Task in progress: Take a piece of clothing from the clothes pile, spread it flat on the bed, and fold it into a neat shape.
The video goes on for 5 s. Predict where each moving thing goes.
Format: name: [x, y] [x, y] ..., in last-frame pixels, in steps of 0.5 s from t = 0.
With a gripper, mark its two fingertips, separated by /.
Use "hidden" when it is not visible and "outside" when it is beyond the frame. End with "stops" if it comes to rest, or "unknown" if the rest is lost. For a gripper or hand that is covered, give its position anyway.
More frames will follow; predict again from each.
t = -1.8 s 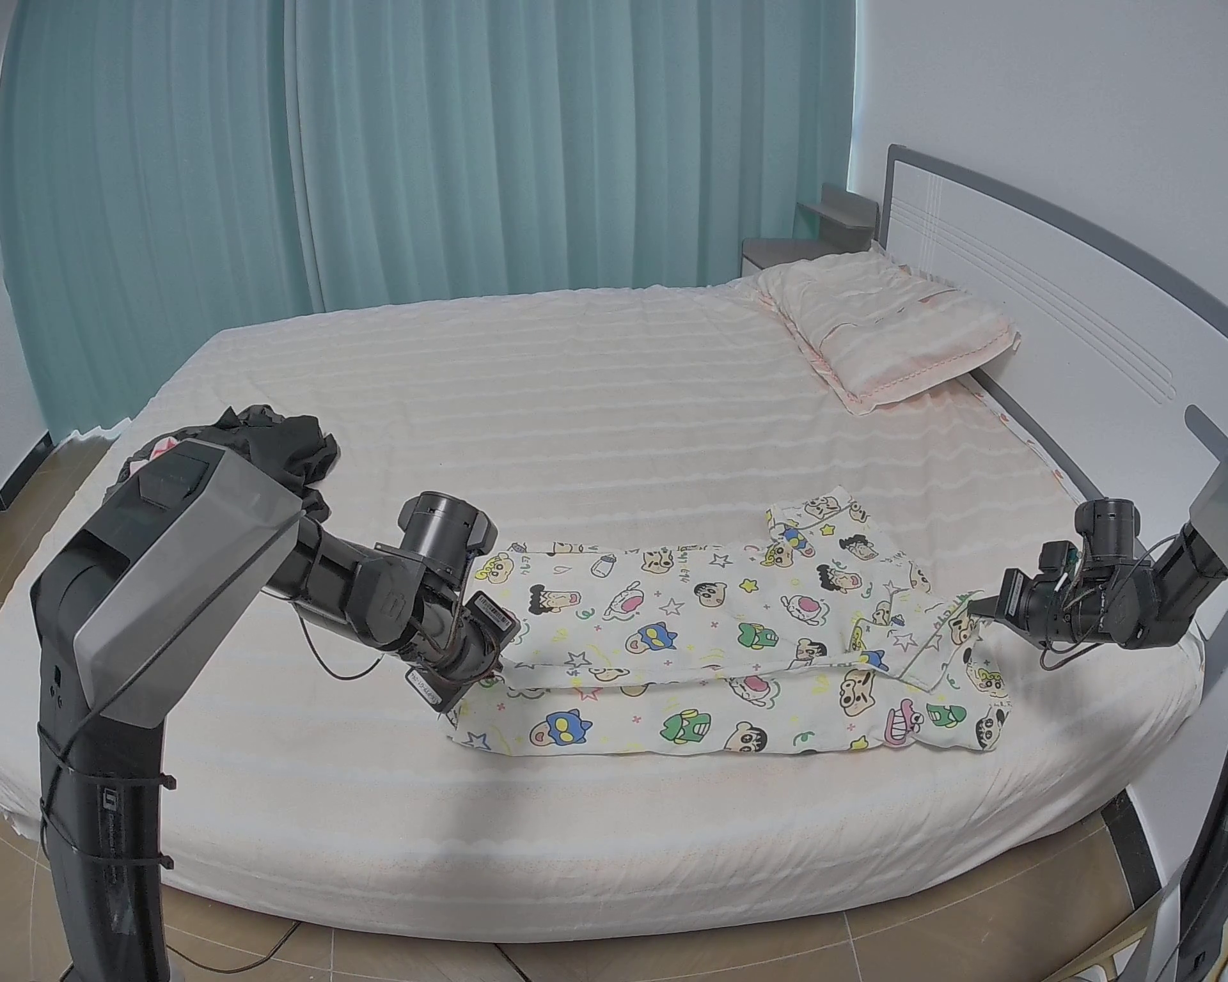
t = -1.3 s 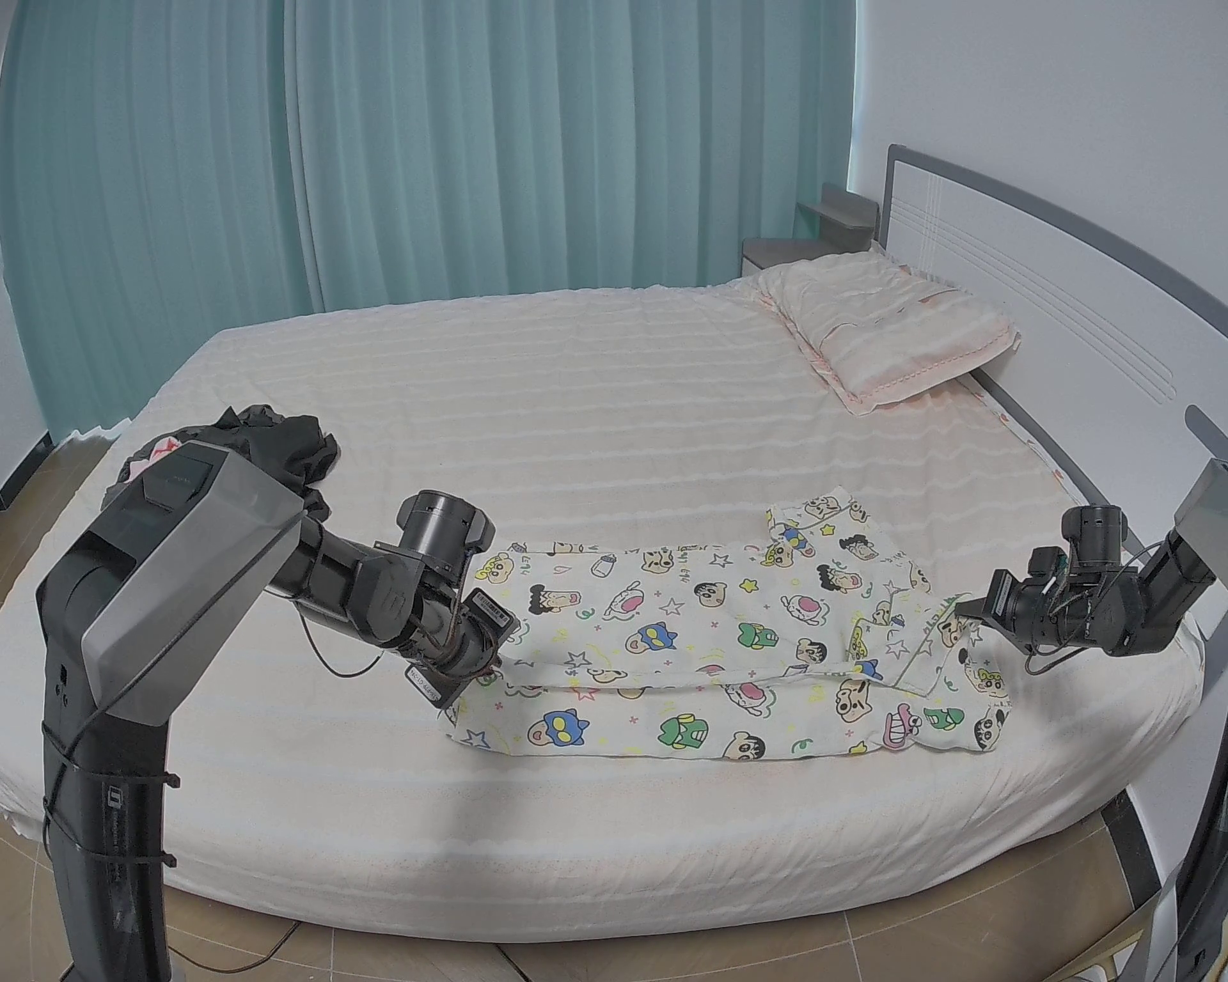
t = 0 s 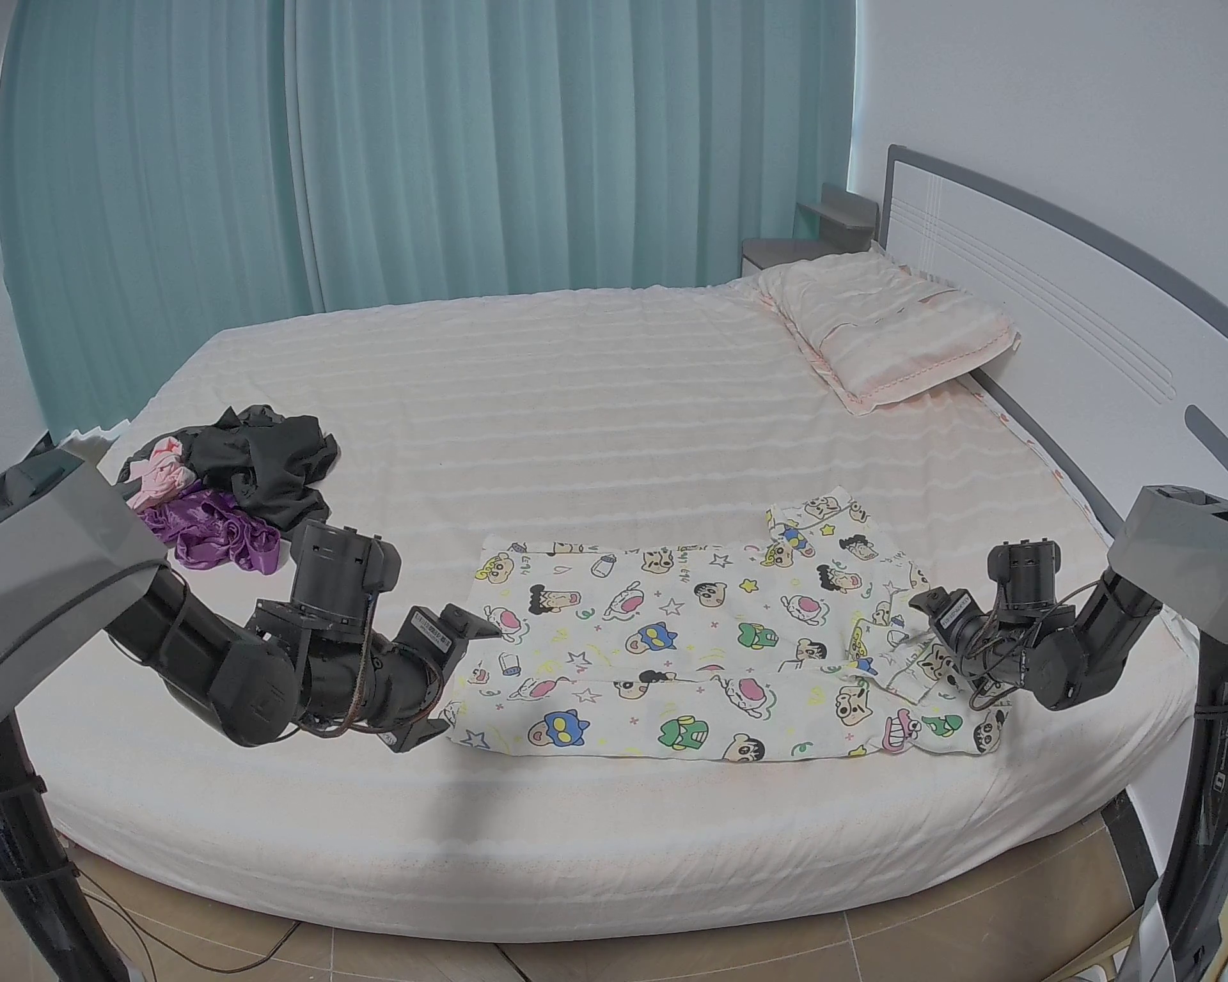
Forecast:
robot's left gripper: [447, 722]/[496, 636] [448, 732]/[497, 647] [447, 734]/[496, 650] [446, 739]/[496, 655] [447, 743]/[497, 658] [449, 745]/[500, 661] [450, 747]/[501, 663] [450, 747]/[502, 663] [455, 751]/[508, 668] stops
robot's right gripper: [915, 604]/[956, 664] [913, 606]/[955, 659] [940, 644]/[943, 646] [951, 632]/[954, 634] [966, 620]/[969, 623] [964, 641]/[967, 644] [948, 674]/[987, 705] [920, 672]/[983, 717] [803, 653]/[873, 694] [754, 660]/[826, 696] [756, 635]/[826, 673]

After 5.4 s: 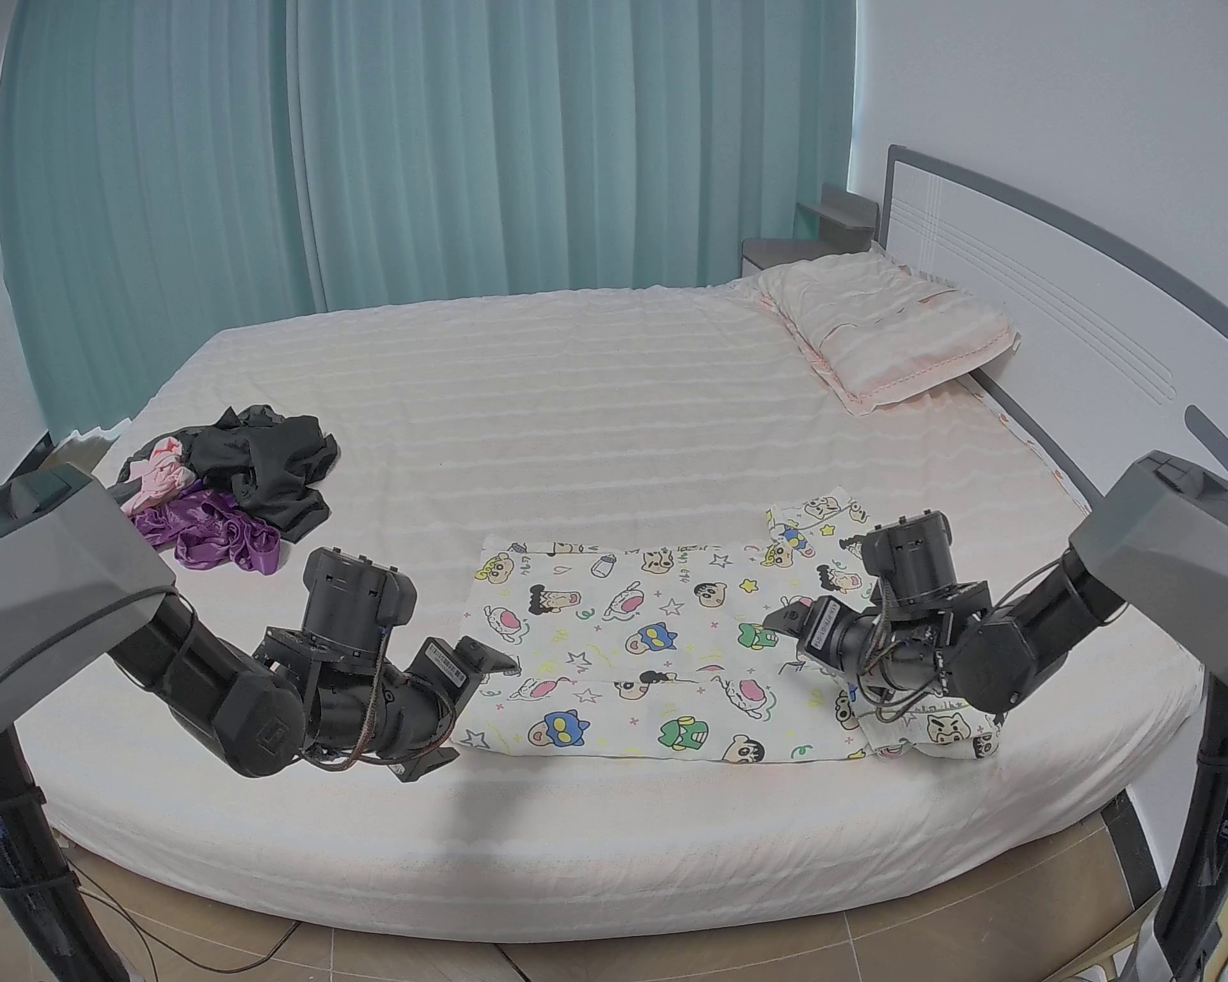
white cartoon-print shirt: [741, 646] [744, 680] [748, 719] [735, 732] [714, 737] stops
robot's left gripper: [456, 751]/[511, 669] [454, 742]/[507, 658] [453, 750]/[508, 667] [457, 760]/[515, 679] [398, 752]/[487, 724] [392, 773]/[471, 767] [408, 805]/[486, 802] [435, 813]/[438, 813] [416, 832]/[419, 832] [407, 856]/[412, 857] [371, 854]/[453, 856]
robot's right gripper: [770, 624]/[841, 668] [815, 628]/[878, 674] [830, 627]/[893, 674] [832, 628]/[894, 675] [824, 656]/[889, 697] [822, 683]/[888, 718] [823, 687]/[889, 722] [822, 689]/[889, 723] [839, 690]/[907, 719] [871, 717]/[946, 725] [886, 790]/[965, 778]

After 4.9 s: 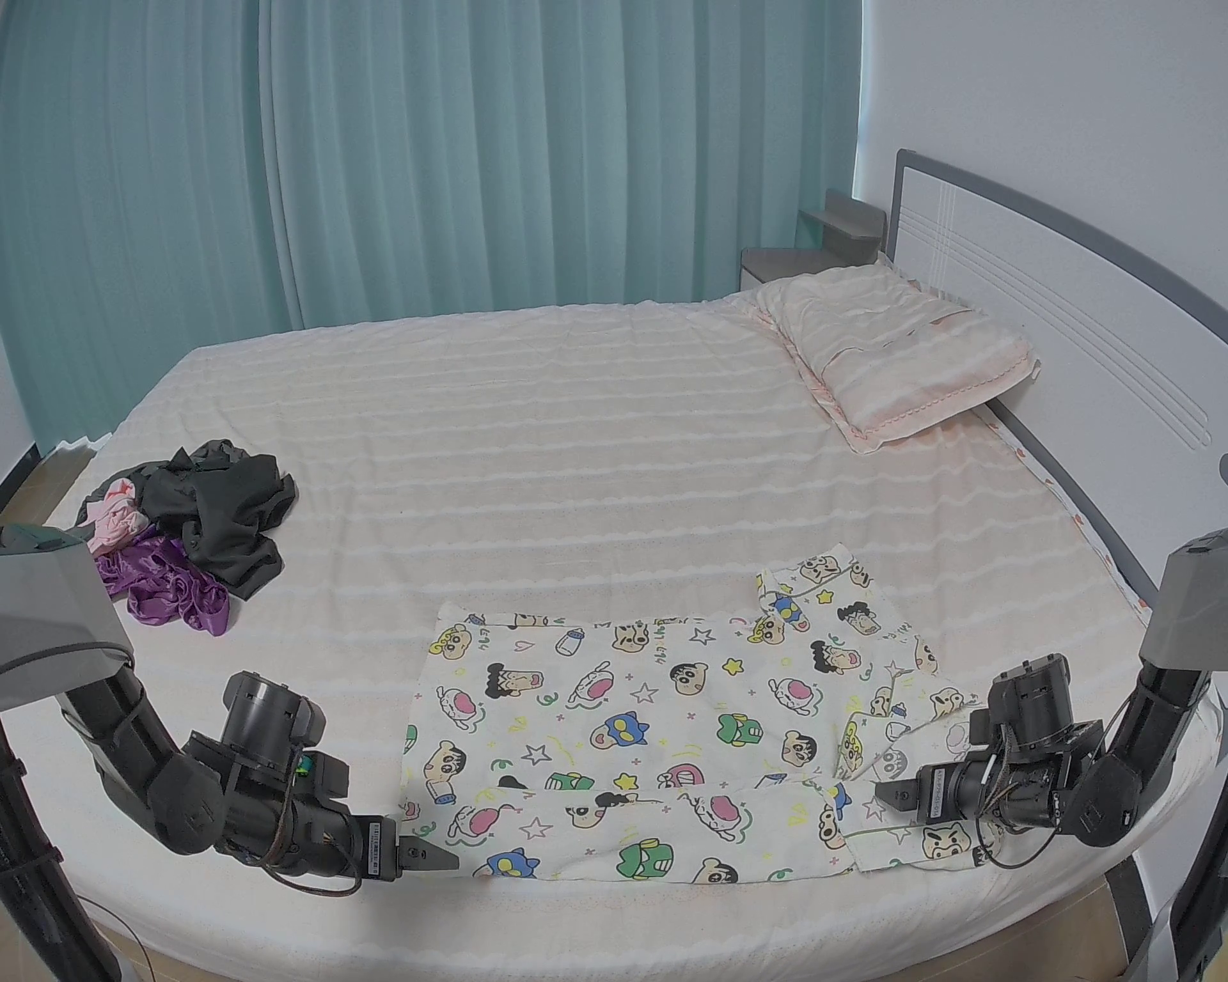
robot's left gripper: [372, 861]/[454, 865] [374, 803]/[455, 797] [384, 809]/[467, 805] [394, 812]/[477, 809] [387, 789]/[472, 785] [398, 804]/[485, 801] [399, 826]/[485, 825] [435, 825]/[445, 825] [419, 815]/[423, 814] [399, 847]/[403, 847] [415, 807]/[419, 805]
robot's right gripper: [881, 786]/[960, 777] [875, 816]/[957, 797] [870, 821]/[950, 803] stops

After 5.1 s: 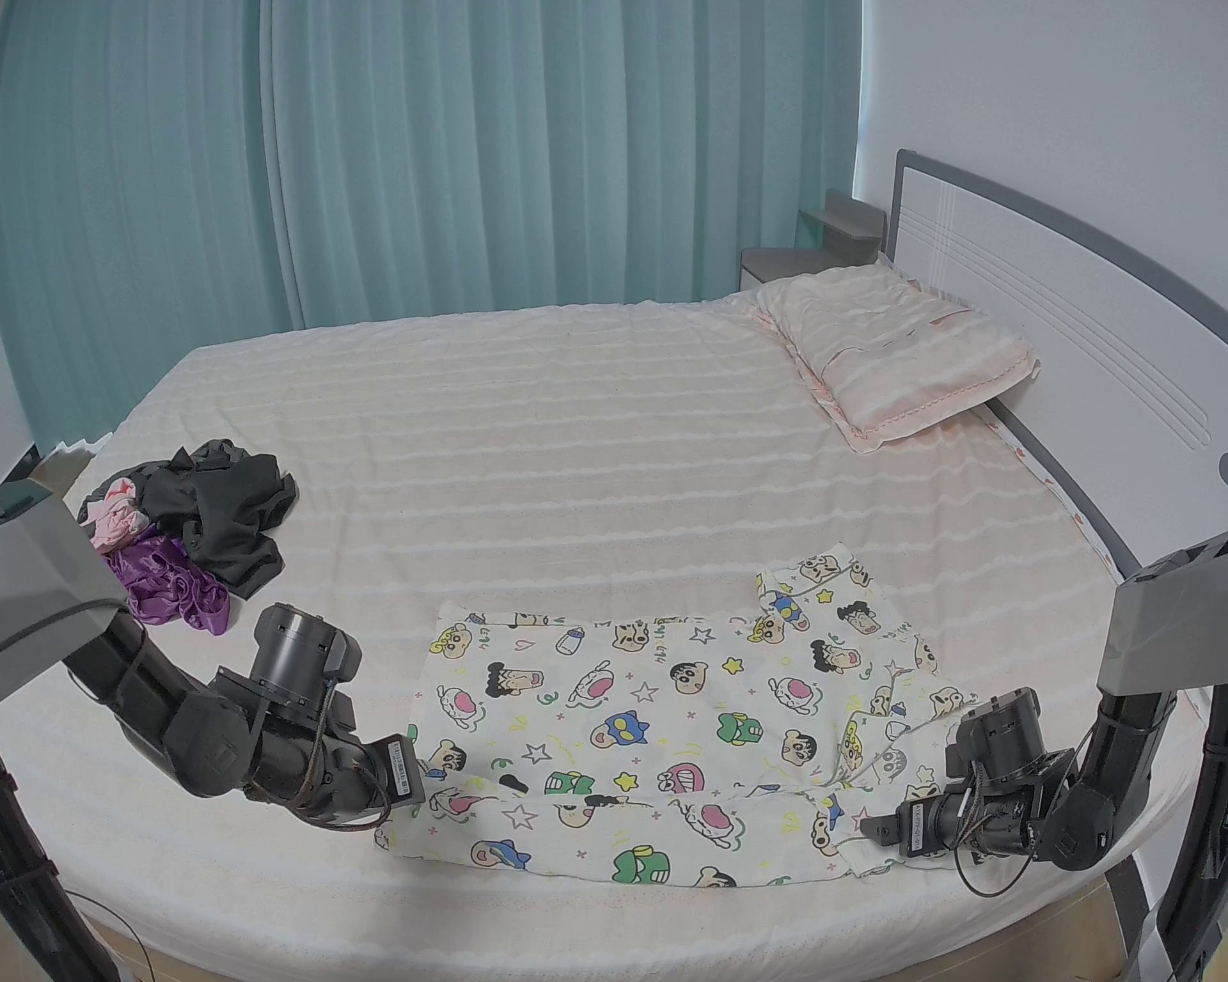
robot's left gripper: [417, 799]/[421, 798] [417, 797]/[421, 796] [420, 798]/[424, 796] [421, 798]/[425, 796] [421, 797]/[425, 796] [419, 795]/[423, 794] [414, 790]/[418, 789] [407, 788]/[422, 781] [364, 777]/[440, 734] [352, 713]/[424, 656] [360, 703]/[427, 642]
robot's right gripper: [867, 821]/[948, 804] [865, 812]/[945, 797] [890, 785]/[960, 773] [922, 793]/[980, 780] [906, 807]/[958, 792] [938, 777]/[940, 776] [942, 732]/[944, 732] [935, 726]/[945, 726] [924, 710]/[973, 714] [932, 695]/[982, 699] [929, 699]/[979, 702]

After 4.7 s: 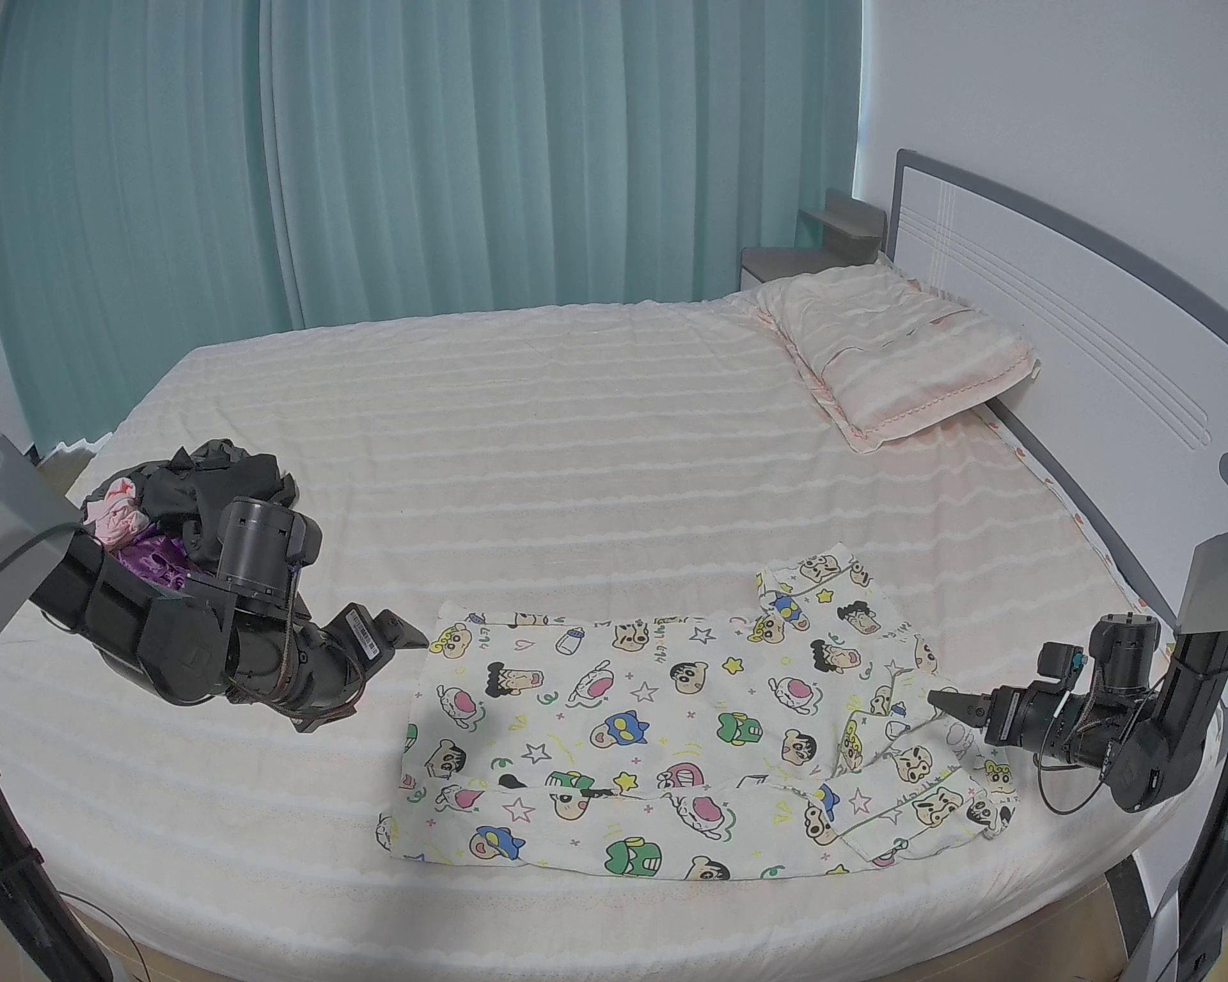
white cartoon-print shirt: [710, 736] [711, 757] [712, 773] stops
robot's left gripper: [353, 708]/[422, 647] [373, 696]/[441, 643] [407, 667]/[478, 642] [415, 668]/[484, 648] [435, 663]/[467, 654] [433, 651]/[436, 650] [426, 653]/[429, 652] [425, 653]/[429, 651] [432, 654]/[435, 652] [435, 654]/[440, 652] [413, 659]/[481, 645]
robot's right gripper: [932, 696]/[981, 699] [927, 700]/[977, 704] [921, 708]/[972, 710] [915, 715]/[966, 716] [915, 710]/[966, 712] [909, 634]/[959, 656] [871, 580]/[923, 609] [836, 601]/[892, 627] [847, 622]/[866, 630] [859, 636]/[861, 637] [861, 638]/[864, 639]

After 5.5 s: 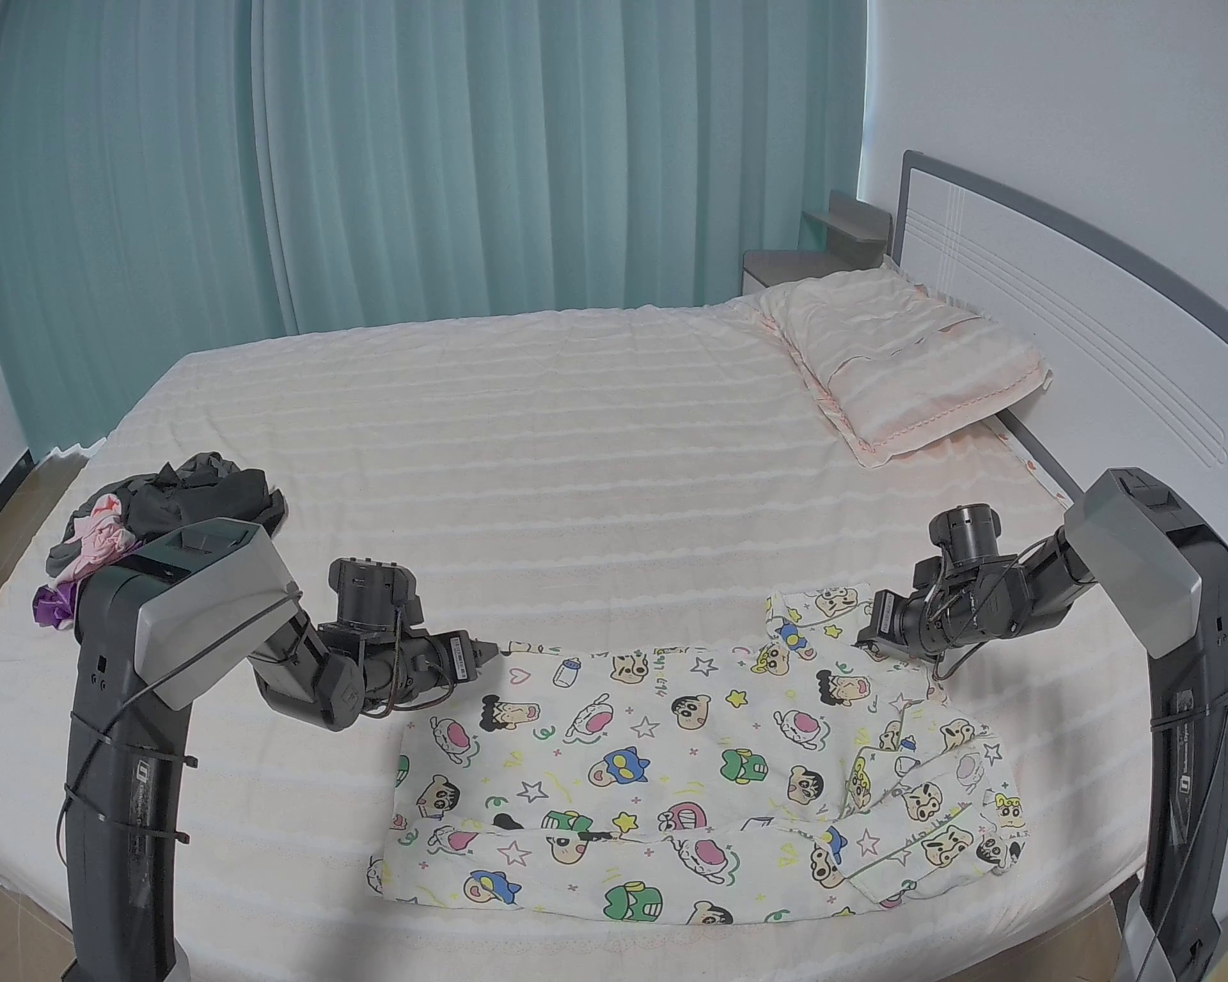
white cartoon-print shirt: [712, 773] [709, 770] [706, 763] [704, 756] [704, 756] [701, 766] [702, 780] [704, 793] [706, 804] stops
robot's left gripper: [442, 659]/[493, 650] [450, 633]/[453, 632] [444, 632]/[447, 631] [437, 622]/[440, 621] [434, 617]/[438, 616] [426, 633]/[430, 632] [414, 672]/[417, 671] [419, 749]/[423, 748] [420, 793]/[429, 794] [374, 796]/[453, 787] [383, 795]/[449, 756]
robot's right gripper: [860, 638]/[862, 639] [863, 623]/[865, 624] [866, 583]/[868, 584] [877, 581]/[879, 582] [881, 585]/[883, 586] [897, 607]/[899, 608] [918, 647]/[920, 648] [932, 719]/[934, 719] [932, 748]/[938, 746] [923, 748]/[978, 740] [902, 734]/[956, 740]

